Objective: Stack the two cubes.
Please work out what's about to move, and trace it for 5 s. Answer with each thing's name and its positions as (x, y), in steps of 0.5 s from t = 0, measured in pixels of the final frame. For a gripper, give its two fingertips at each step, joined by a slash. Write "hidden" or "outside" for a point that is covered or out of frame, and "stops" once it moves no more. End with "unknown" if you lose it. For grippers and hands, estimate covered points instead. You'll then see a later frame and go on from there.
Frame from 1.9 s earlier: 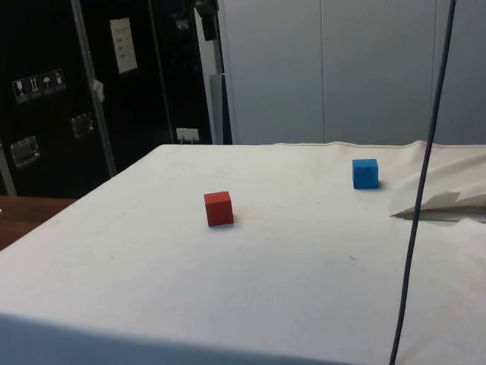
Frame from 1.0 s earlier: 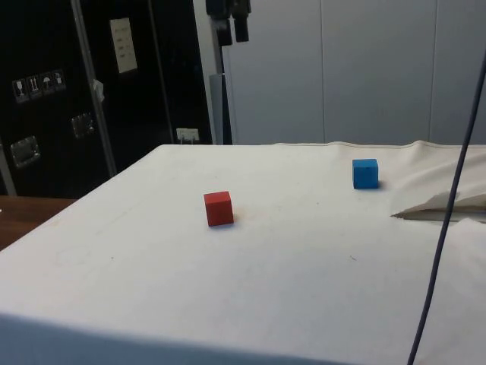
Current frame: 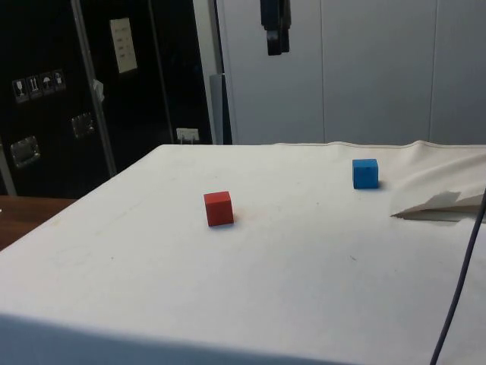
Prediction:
black robot gripper: (274, 54)/(283, 51) (297, 59)/(301, 57) (315, 68)/(316, 64) (330, 79)/(328, 72) (342, 90)/(338, 82) (353, 102)/(349, 93) (361, 116)/(355, 105) (365, 139)/(360, 125) (370, 154)/(364, 138) (371, 167)/(365, 149) (371, 174)/(366, 154)

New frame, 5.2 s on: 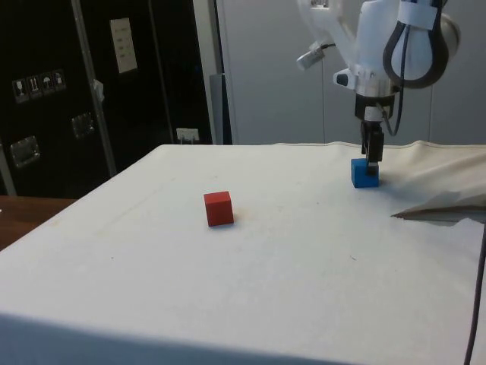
blue cube: (364, 173) (364, 172) (364, 172) (364, 172) (364, 171) (359, 167) (351, 154) (338, 142) (320, 129) (303, 116) (284, 111)
black robot gripper: (371, 175)/(366, 154) (370, 174)/(363, 154) (369, 175)/(361, 155) (373, 178)/(365, 158) (374, 180)/(366, 163) (370, 178)/(363, 167) (361, 166)/(355, 155) (349, 153)/(343, 142) (331, 140)/(326, 130) (313, 127)/(308, 117) (294, 121)/(290, 112)

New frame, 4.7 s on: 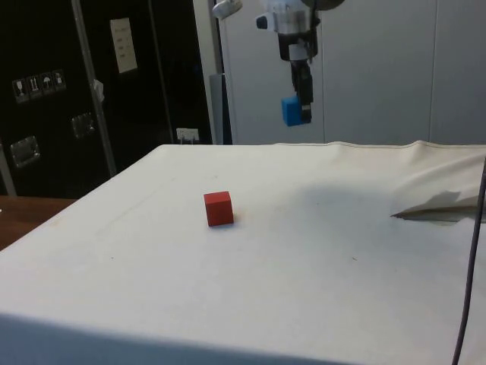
blue cube: (295, 111) (276, 110) (256, 109) (238, 108) (218, 113) (205, 132) (204, 152) (209, 169) (214, 179) (216, 182) (216, 183)
black robot gripper: (306, 122)/(301, 112) (287, 121)/(282, 112) (267, 121)/(263, 111) (248, 120)/(245, 110) (229, 125)/(226, 115) (215, 143)/(213, 132) (215, 164)/(213, 152) (219, 182)/(218, 168) (225, 192)/(223, 177) stops

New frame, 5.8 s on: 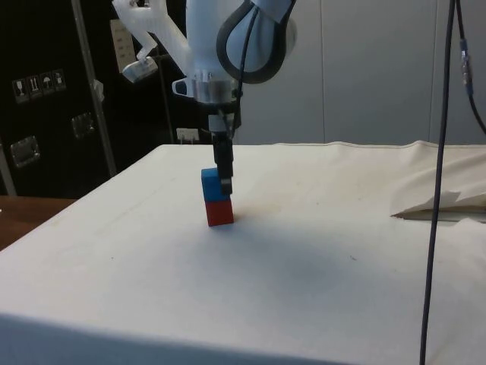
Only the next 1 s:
black robot gripper: (227, 194)/(223, 170) (224, 186)/(221, 162) (219, 158)/(216, 138)

